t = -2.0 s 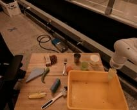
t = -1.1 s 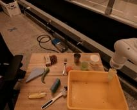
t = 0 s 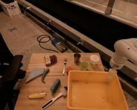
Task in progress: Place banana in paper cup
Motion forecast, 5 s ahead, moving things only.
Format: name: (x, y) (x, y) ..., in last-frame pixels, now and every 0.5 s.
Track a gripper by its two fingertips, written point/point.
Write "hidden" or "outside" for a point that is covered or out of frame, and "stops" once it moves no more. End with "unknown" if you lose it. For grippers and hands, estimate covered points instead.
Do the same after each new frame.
robot's right gripper: (109, 78)/(111, 65) (110, 77)/(111, 63) (99, 76)/(98, 60) (85, 82)/(82, 64) (84, 82)/(80, 64) (75, 78)/(70, 61) (61, 77)/(55, 61) (50, 81)/(42, 65) (50, 80)/(43, 66) (48, 87)/(41, 73) (43, 93)/(36, 80)

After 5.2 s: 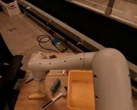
yellow banana: (37, 95) (37, 95) (37, 95) (37, 95) (37, 95) (38, 96) (41, 89) (50, 81) (55, 77) (56, 74) (59, 69)
robot's right gripper: (43, 93)/(36, 80) (42, 94)/(35, 82) (40, 99)/(33, 87) (40, 103)/(34, 92) (38, 98)/(36, 95) (38, 97)/(38, 96) (40, 88)/(40, 87) (48, 80)/(48, 79) (53, 78)/(53, 77) (55, 77)/(55, 76) (57, 68)/(57, 68)

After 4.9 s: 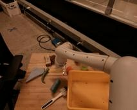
yellow banana: (57, 70) (66, 65) (71, 63) (78, 60) (85, 56) (92, 54) (92, 54) (95, 55) (98, 56) (96, 55) (94, 56)
robot's right gripper: (56, 70)/(56, 70) (64, 64)/(64, 63) (70, 63)/(70, 62) (72, 62)/(72, 61) (84, 57)/(84, 56) (91, 54)/(92, 53) (91, 54)/(92, 53) (95, 54)/(96, 54) (97, 57)/(99, 54) (94, 57)/(97, 53) (92, 59)/(95, 54)

